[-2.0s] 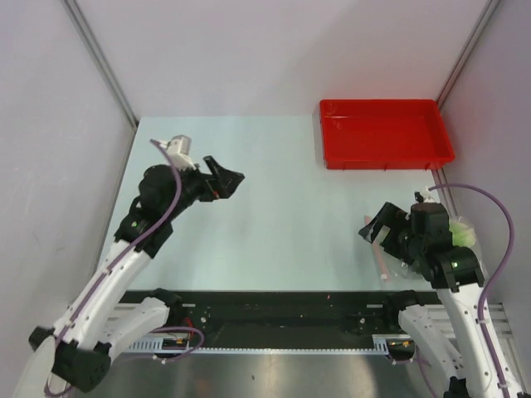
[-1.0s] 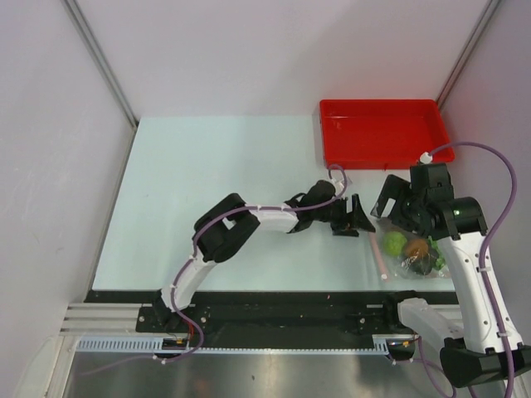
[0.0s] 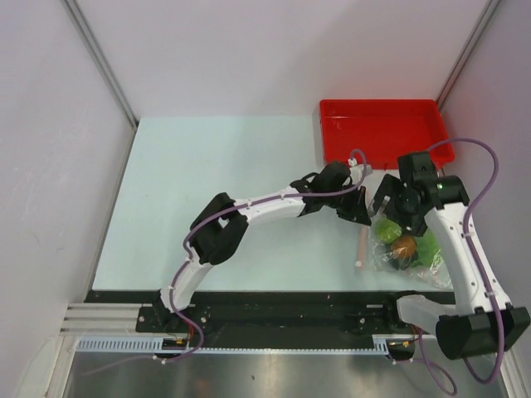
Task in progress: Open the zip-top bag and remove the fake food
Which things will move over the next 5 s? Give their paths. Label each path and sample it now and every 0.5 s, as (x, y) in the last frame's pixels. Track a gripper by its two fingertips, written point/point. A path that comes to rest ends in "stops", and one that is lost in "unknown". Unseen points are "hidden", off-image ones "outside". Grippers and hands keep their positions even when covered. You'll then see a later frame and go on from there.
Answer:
clear zip-top bag: (409, 246) (401, 239) (395, 236) (392, 236) (392, 236) (394, 234) (395, 230) (395, 230) (395, 230) (394, 230) (382, 223)
round green fake fruit: (387, 231) (383, 226) (377, 226) (374, 226) (377, 226) (382, 223) (382, 215) (381, 215) (382, 214) (382, 214) (356, 209)
orange-brown fake fruit: (403, 246) (398, 246) (391, 246) (387, 246) (391, 247) (392, 244) (388, 237) (387, 236) (387, 237) (386, 236) (372, 217)
green fake lettuce: (431, 248) (424, 243) (417, 241) (412, 239) (412, 239) (417, 238) (414, 235) (413, 235) (414, 235) (413, 235) (401, 226)
grey fake fish: hidden (385, 214) (381, 216) (379, 218) (382, 218) (385, 215) (387, 209) (387, 209) (387, 209) (387, 209) (370, 227)
robot's left gripper: (370, 224)/(370, 224) (367, 219)/(367, 219) (359, 217)/(359, 217) (363, 220)/(363, 220) (367, 215)/(367, 215) (333, 202)/(348, 208) (341, 236)/(354, 243) (345, 229)/(353, 230) (336, 234)/(348, 233) (349, 232)/(349, 232) (345, 224)/(345, 224)
robot's right gripper: (373, 215)/(403, 230) (375, 185)/(396, 202) (358, 185)/(374, 198) (349, 196)/(363, 208) (351, 202)/(351, 202) (366, 188)/(366, 188) (372, 181)/(372, 181) (372, 181)/(372, 181) (374, 179)/(374, 179) (373, 180)/(373, 180) (374, 169)/(392, 187)

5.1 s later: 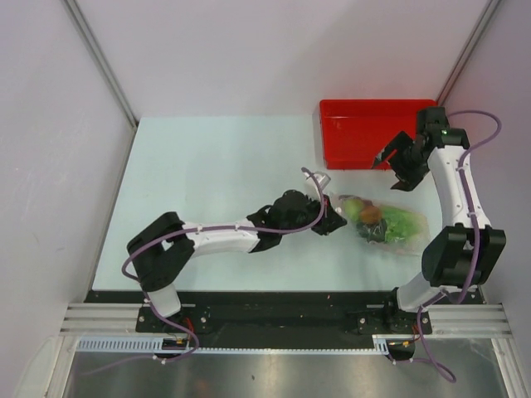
clear zip-top bag: (381, 222) (376, 216) (365, 214) (348, 212) (355, 219) (354, 215) (354, 213) (354, 213) (354, 213) (356, 216) (353, 224)
round green fake fruit: (353, 208) (354, 194) (354, 184) hidden (372, 187) hidden hidden hidden hidden hidden (372, 210)
orange-brown fake fruit: (370, 215) (370, 204) (363, 198) (360, 201) (372, 206) (370, 206) (369, 205) (369, 206) (370, 209) (371, 215) (363, 224)
green fake lettuce: (400, 225) (394, 222) (374, 223) (338, 226) (347, 233) (346, 234) (348, 233) (347, 230) (347, 232) (347, 237) (342, 244)
grey fake fish: (368, 229) (365, 219) (356, 213) hidden hidden hidden hidden hidden hidden hidden hidden
robot's left gripper: (346, 222)/(346, 222) (348, 205)/(348, 205) (350, 186)/(350, 186) (372, 178)/(372, 178) (367, 198)/(367, 198) (365, 191)/(365, 191) (365, 192)/(365, 192) (364, 192)/(364, 192) (367, 197)/(367, 197) (367, 204)/(367, 204) (365, 205)/(365, 205)
robot's right gripper: (374, 168)/(392, 187) (361, 172)/(371, 183) (353, 172)/(364, 183) (379, 164)/(391, 179) (379, 164)/(388, 175) (365, 169)/(375, 179) (362, 178)/(372, 188) (365, 184)/(368, 187) (367, 186)/(370, 190) (372, 189)/(374, 192) (382, 188)/(384, 192)

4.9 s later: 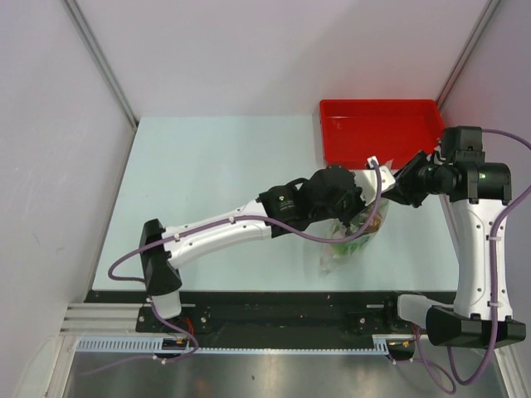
clear zip-top bag: (357, 222) (341, 228) (341, 232) (341, 234) (341, 234) (341, 234) (340, 234) (336, 234) (329, 236) (328, 241) (324, 236)
round green fake fruit: (376, 208) (362, 215) (354, 222) (350, 226) (349, 225) (350, 224) (350, 224) (349, 226) (342, 226) (343, 232) (337, 230)
orange-brown fake fruit: (370, 221) (343, 231) (332, 238) (327, 241) (327, 241) (328, 240) (329, 240) (329, 246) (325, 248) (327, 258) (321, 253)
green fake lettuce: (347, 243) (326, 247) (323, 251) (321, 253) (321, 252) (321, 252) (321, 252) (318, 256) (314, 256) (311, 262) (308, 259)
grey fake fish: hidden (362, 222) (362, 227) (362, 230) (362, 229) (362, 229) (361, 229) (352, 229) (344, 228) hidden (341, 216)
robot's left gripper: (368, 205)/(368, 205) (345, 208)/(345, 208) (325, 218)/(325, 218) (325, 219)/(325, 219) (327, 217)/(327, 217) (328, 217)/(328, 217) (328, 217)/(328, 217) (328, 221)/(332, 230) (314, 179)/(334, 202) (338, 189)/(361, 204) (335, 201)/(335, 201)
robot's right gripper: (378, 189)/(381, 192) (386, 192)/(388, 195) (401, 196)/(404, 200) (393, 184)/(411, 203) (383, 189)/(393, 205) (381, 199)/(387, 209) (377, 209)/(381, 214) (370, 216)/(370, 216) (364, 209)/(364, 209) (360, 211)/(360, 211) (359, 209)/(359, 209)

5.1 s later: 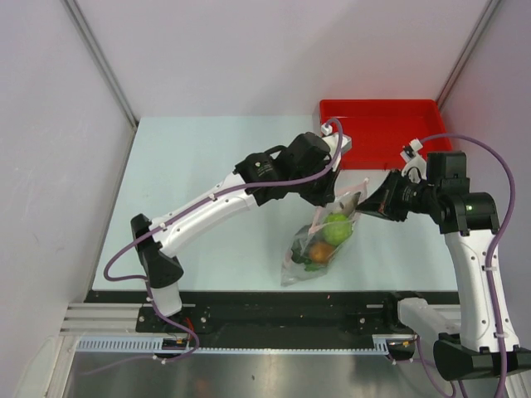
clear zip-top bag: (324, 235) (319, 201) (325, 200) (329, 208) (328, 209) (322, 211) (324, 210) stops
round green fake fruit: (336, 230) (328, 203) (341, 204) (350, 210) (350, 211) (346, 213) (348, 210) (363, 188) (394, 142) (413, 137) (407, 145)
orange-brown fake fruit: (320, 252) (314, 223) (328, 224) (338, 230) stops
green fake lettuce: (308, 259) (298, 218) (304, 209) (309, 213) stops
grey fake fish: (341, 216) (326, 187) (334, 190) (343, 195) (342, 196) (340, 200) (341, 199) (341, 198) (345, 204) stops
robot's left gripper: (332, 198)/(332, 198) (317, 169)/(317, 169) (339, 176)/(339, 176) (349, 177)/(349, 177) (354, 178)/(354, 178) (354, 179)/(354, 179) (349, 184)/(349, 184) (346, 177)/(346, 177) (340, 187)/(340, 187) (343, 179)/(343, 179) (347, 185)/(347, 185)
robot's right gripper: (358, 208)/(358, 208) (347, 182)/(347, 182) (358, 178)/(370, 182) (356, 204)/(365, 208) (348, 202)/(366, 211) (340, 207)/(362, 214) (341, 208)/(358, 213) (356, 184)/(371, 192) (393, 133)/(405, 146) (417, 123)/(425, 136) (411, 133)/(422, 151)

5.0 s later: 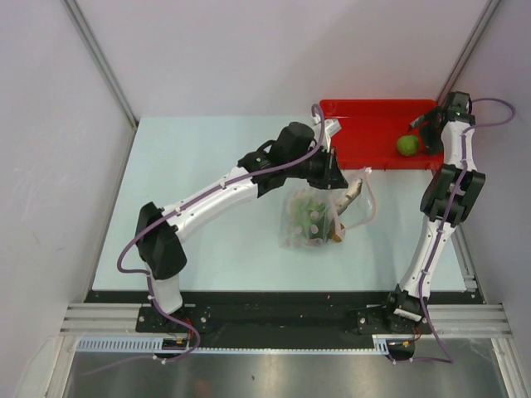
clear zip-top bag: (327, 211) (329, 211) (332, 208) (332, 208) (330, 209) (328, 210) (331, 213) (336, 215) stops
orange-brown fake fruit: (335, 232) (334, 235) (336, 229) (338, 227) (340, 228) (339, 231) (344, 234) (347, 235) (347, 234) (350, 226) (363, 210)
green fake lettuce: (305, 214) (304, 214) (307, 211) (309, 211) (309, 212) (308, 212) (312, 214) (316, 215) stops
grey fake fish: (344, 201) (344, 206) (346, 200) (345, 200) (345, 203) (344, 208) (346, 212) (348, 217) stops
robot's left gripper: (347, 185)/(347, 185) (347, 189)/(347, 189) (355, 180)/(355, 180) (357, 179)/(357, 179) (358, 176)/(358, 176) (362, 181)/(362, 181) (365, 185)/(365, 185) (367, 186)/(367, 186) (366, 185)/(366, 185) (366, 184)/(366, 184) (363, 189)/(363, 189)
robot's right gripper: (411, 133)/(422, 151) (380, 151)/(397, 170) (377, 178)/(397, 193) (348, 197)/(354, 200) (332, 208)/(339, 211) (325, 214)/(335, 219) (335, 219)/(351, 226) (341, 226)/(361, 233) (345, 229)/(359, 234) (347, 228)/(358, 232) (364, 203)/(374, 209)

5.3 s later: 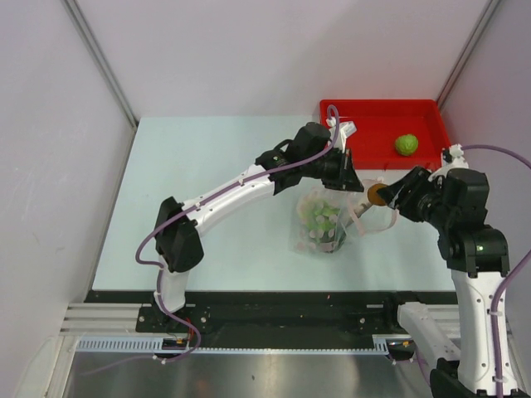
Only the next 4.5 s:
orange-brown fake fruit: (378, 195) (400, 139) (410, 114) (392, 142) (387, 153) (388, 155) (389, 156) (389, 156) (389, 156) hidden
grey fake fish: (353, 216) (358, 210) (358, 208) (360, 211) (360, 213) (360, 215) (357, 217) (351, 214) (347, 210) (345, 208)
robot's right gripper: (380, 191)/(391, 197) (402, 120)/(413, 129) (415, 107)/(423, 116) (390, 138)/(397, 146) (385, 139)/(399, 154) (387, 167)/(400, 180) (380, 205)/(388, 211) (361, 207)/(373, 213) (349, 193)/(368, 205) (345, 189)/(360, 195)

